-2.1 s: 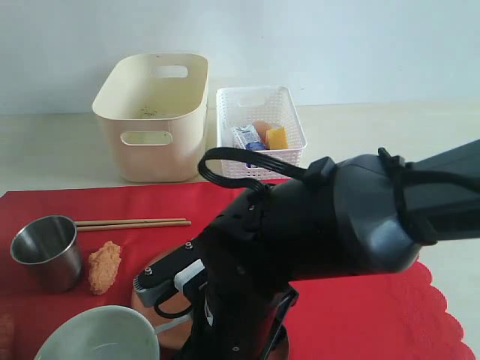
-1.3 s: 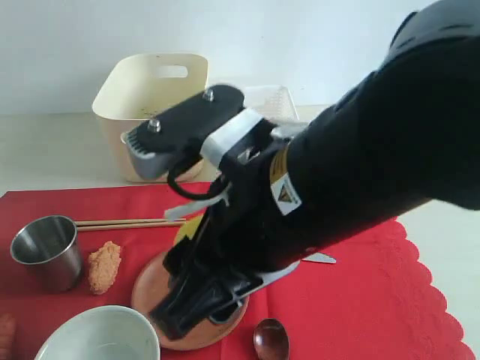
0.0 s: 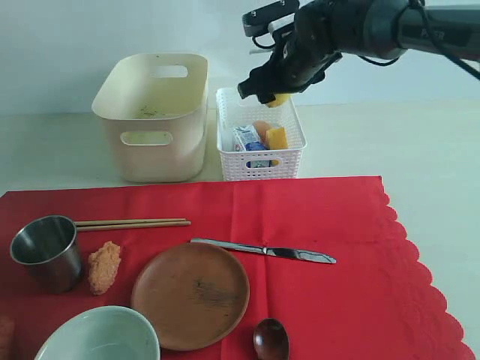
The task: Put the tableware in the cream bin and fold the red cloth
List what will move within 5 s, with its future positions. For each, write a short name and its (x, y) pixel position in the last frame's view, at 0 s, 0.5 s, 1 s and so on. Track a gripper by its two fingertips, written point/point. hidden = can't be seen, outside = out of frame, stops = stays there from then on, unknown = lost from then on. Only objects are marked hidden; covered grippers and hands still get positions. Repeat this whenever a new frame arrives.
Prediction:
yellow lemon: (276, 94) (273, 117) (271, 131) (272, 132) (273, 132) (273, 133) (273, 133) (273, 133) hidden (273, 133) (273, 133)
brown egg: (261, 131) (261, 131) (252, 120) (251, 121) (250, 122) (248, 123) (245, 122) (245, 122) hidden (245, 122) (245, 122)
robot's right gripper: (258, 97)/(292, 84) (253, 119)/(283, 104) (253, 106)/(288, 88) (275, 69)/(316, 47) (253, 59)/(298, 45) (152, 91)/(199, 73) (73, 170)/(127, 137) (75, 253)/(124, 216) (64, 289)/(114, 252) (67, 296)/(117, 261) (95, 291)/(127, 267)

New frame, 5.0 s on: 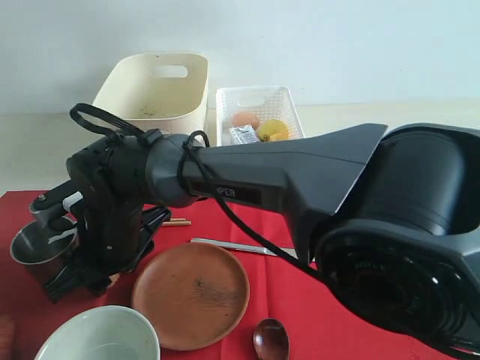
orange fried chicken piece: (106, 266) hidden hidden hidden hidden (274, 53) (265, 94) (252, 125) (259, 128) stops
robot's right gripper: (95, 291)/(127, 267) (103, 272)/(123, 257) (127, 205)/(145, 188) (173, 104)/(193, 85) (256, 62)/(277, 51) (286, 70)/(304, 65) (260, 114)/(275, 112) (251, 134)/(276, 129) (242, 94)/(281, 89) (163, 126)/(207, 111) (60, 192)/(118, 159)

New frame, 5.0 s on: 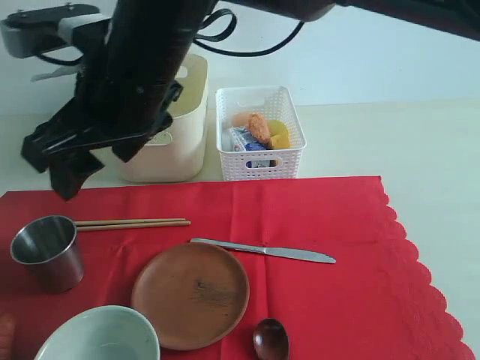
robot's right gripper: (60, 192)/(118, 159) outside/(43, 253) outside/(20, 313) outside/(12, 323) (23, 320)/(71, 255) (42, 237)/(97, 185) outside/(53, 258) outside/(11, 308) outside/(18, 328) outside/(20, 347) outside

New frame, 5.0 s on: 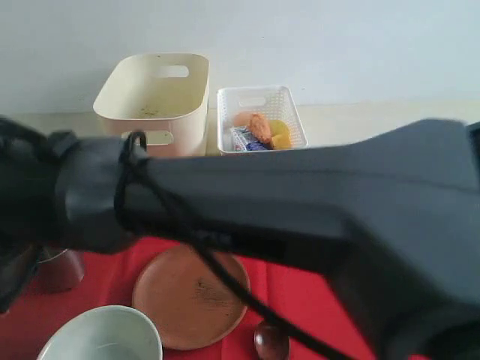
red sausage: hidden hidden (251, 47) (266, 94) (257, 131) (254, 140) stops
robot's right gripper: outside (96, 105)/(124, 90) (235, 54)/(257, 47) (256, 111)/(274, 106) (251, 140)/(267, 134) (243, 147)/(276, 134) (247, 103)/(286, 89) (272, 59)/(306, 49) (314, 17)/(357, 10) (389, 187)/(431, 172) (378, 282)/(417, 264)

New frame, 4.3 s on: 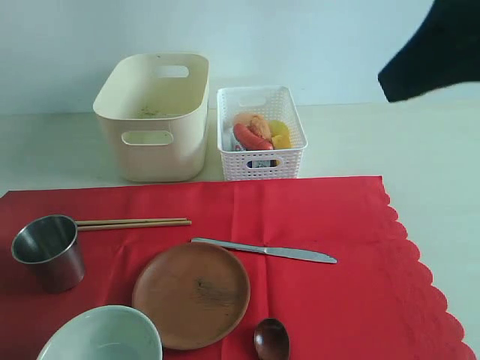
dark wooden spoon: (271, 345) (271, 345) (271, 345) (271, 345) (271, 345) (271, 345) (271, 345) (253, 342) (269, 322) (170, 131) (139, 73)
robot's right gripper: (381, 84)/(426, 73) (377, 255)/(417, 239) (358, 334)/(392, 307) (285, 287)/(321, 267) outside/(330, 344) outside outside outside (269, 336)/(273, 332) (157, 134)/(162, 130) (91, 6)/(97, 4)

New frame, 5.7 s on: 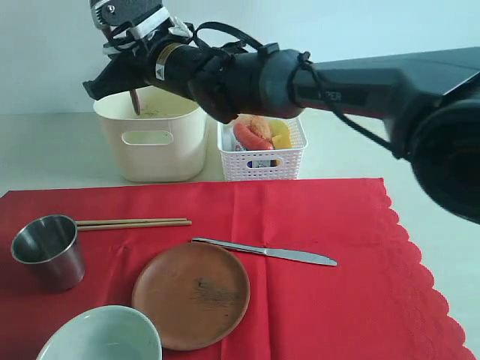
dark wooden spoon: (126, 67) (144, 106) hidden hidden hidden hidden hidden hidden hidden hidden hidden
stainless steel cup: (47, 254) (47, 254) (47, 254) (47, 254) (47, 254) (47, 254) (48, 255) (49, 257) (50, 259) (68, 138) (149, 32)
robot's right gripper: (109, 47)/(112, 45) (118, 70)/(137, 62) (106, 64)/(144, 49) (92, 75)/(131, 58) (117, 136)/(154, 116) (67, 163)/(110, 151) (30, 226)/(74, 208) (45, 244)/(85, 215) (66, 233)/(70, 231) (68, 58)/(72, 56) (169, 27)/(172, 26)

